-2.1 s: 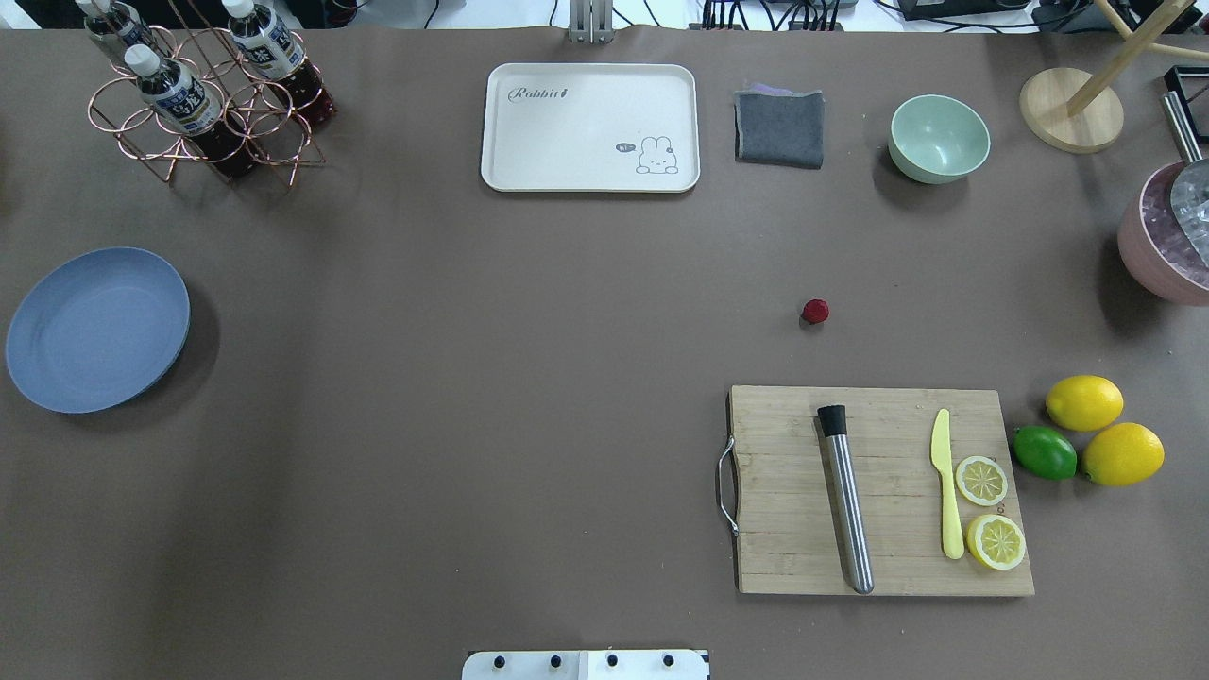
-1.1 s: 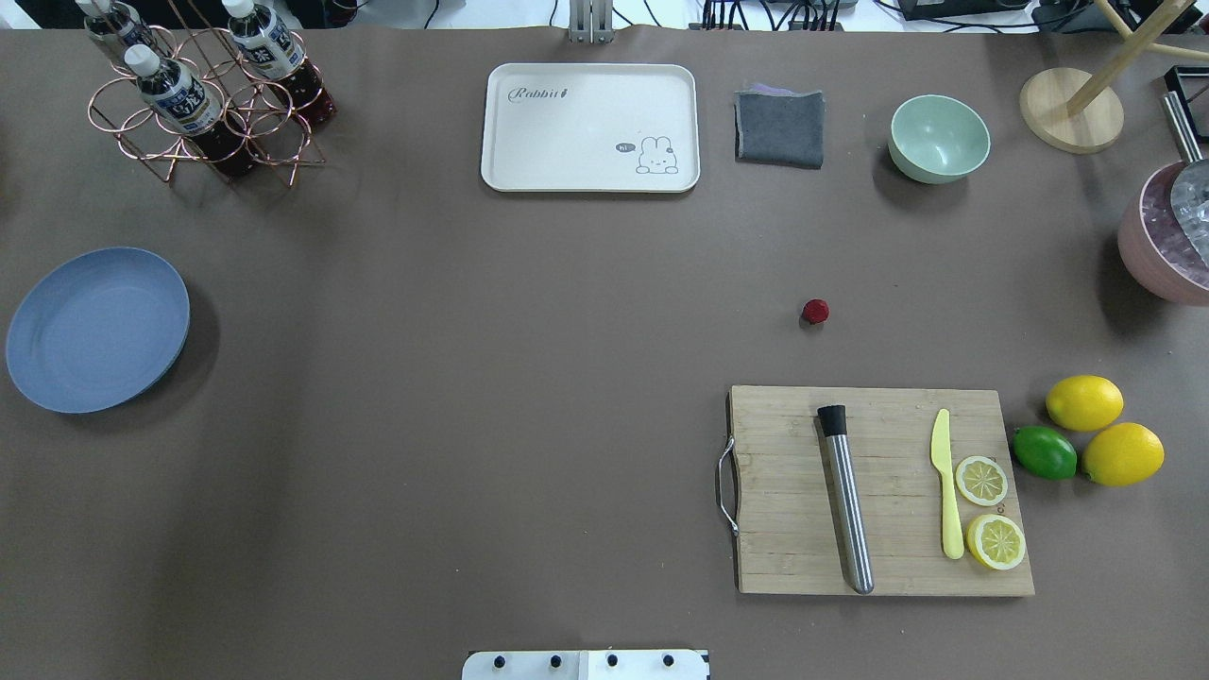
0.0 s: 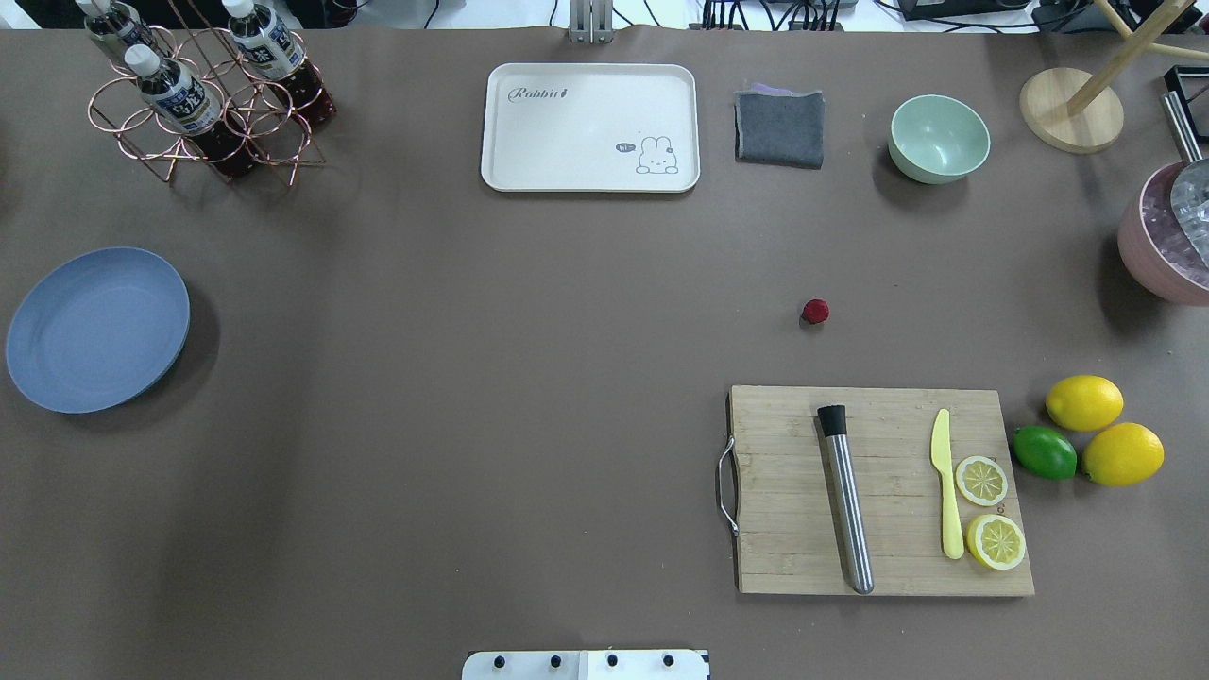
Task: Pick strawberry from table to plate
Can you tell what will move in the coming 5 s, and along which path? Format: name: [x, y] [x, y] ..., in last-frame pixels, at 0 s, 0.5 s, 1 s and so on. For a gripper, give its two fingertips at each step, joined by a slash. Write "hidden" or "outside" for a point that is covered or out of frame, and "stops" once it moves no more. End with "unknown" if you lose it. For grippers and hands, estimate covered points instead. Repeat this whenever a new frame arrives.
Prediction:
robot's left gripper: outside outside outside outside outside outside/[12, 282] outside/[48, 295] outside/[50, 302] outside/[51, 310] [3, 314]/[57, 325] [38, 334]/[54, 337]
robot's right gripper: outside outside outside outside outside [1166, 205]/outside [1122, 206]/[1193, 215] [1112, 201]/[1184, 210] stops

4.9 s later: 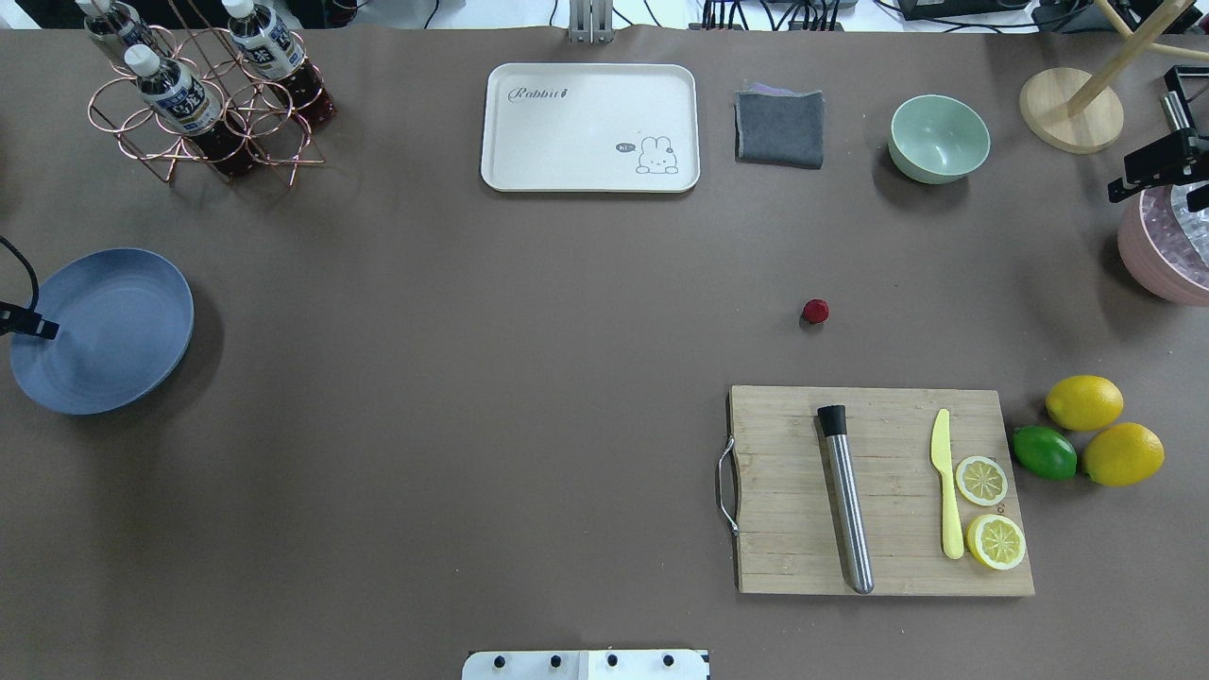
blue plate: [102, 331] [180, 301] [258, 272] [361, 259] [558, 307] [621, 349] [598, 365] [595, 368] stops
red strawberry: [814, 312] [814, 312] [814, 312] [814, 312] [814, 312] [814, 312] [814, 312] [814, 312] [814, 312] [813, 293] [812, 273]
robot's left gripper: [30, 327]/[55, 333] [52, 346]/[58, 347] [120, 284]/[123, 284] [280, 259]/[283, 258] [480, 318]/[484, 316] [541, 368]/[544, 367] [515, 381]/[518, 380] [497, 383]/[514, 376] [461, 375]/[517, 352] stops
robot's right gripper: [1115, 195]/[1188, 203] [1115, 192]/[1189, 200] [1089, 182]/[1162, 189] [980, 196]/[1052, 202] [883, 228]/[953, 234] [824, 261]/[892, 267] [799, 290]/[866, 295] [795, 298]/[859, 302] [785, 293]/[839, 299] [802, 302]/[820, 304] [801, 264]/[820, 267]

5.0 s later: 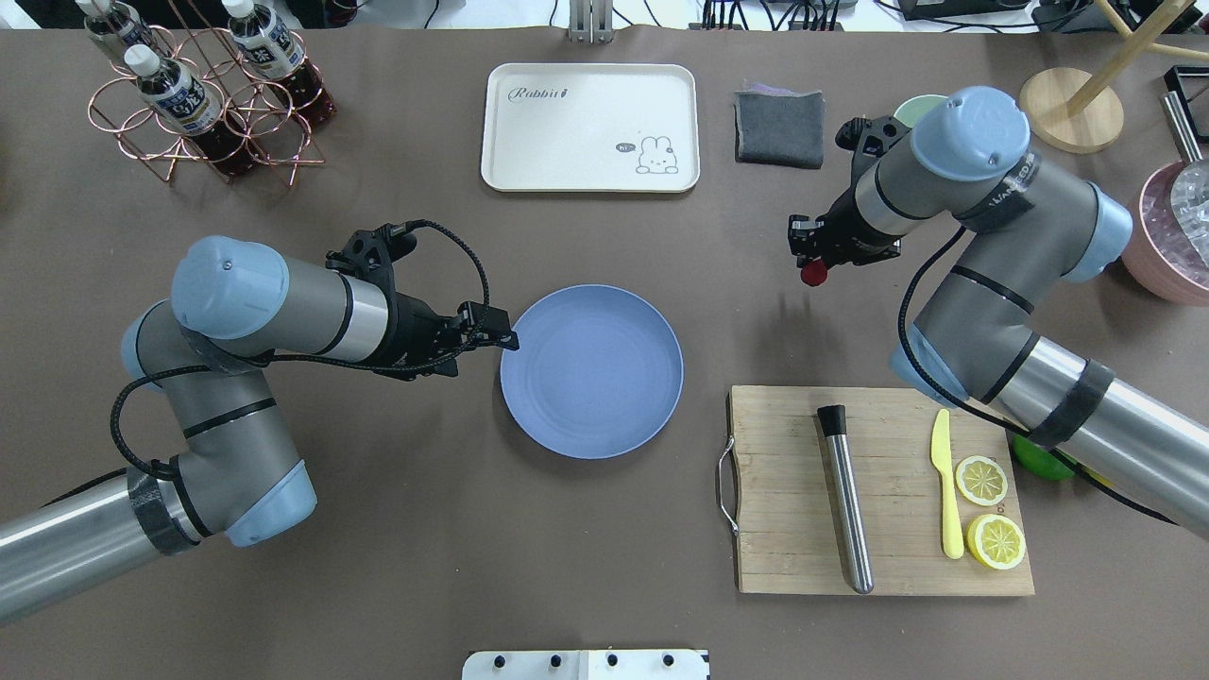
red strawberry: [812, 272] [775, 260] [711, 293] [629, 356] [590, 383] stops
robot's left gripper: [459, 367]/[515, 343] [398, 312]/[455, 295] [244, 209]/[303, 224] [141, 165]/[203, 188] [120, 158]/[184, 179] [119, 160]/[183, 180] [104, 147]/[170, 165] outside/[59, 130] outside outside outside
robot's right gripper: [800, 262]/[819, 265] [765, 246]/[783, 249] [702, 281]/[721, 285] [610, 347]/[629, 351] [585, 368]/[603, 371] [582, 365]/[609, 369] [579, 307]/[649, 324] [765, 233]/[842, 243] [1040, 213]/[1120, 205] outside outside

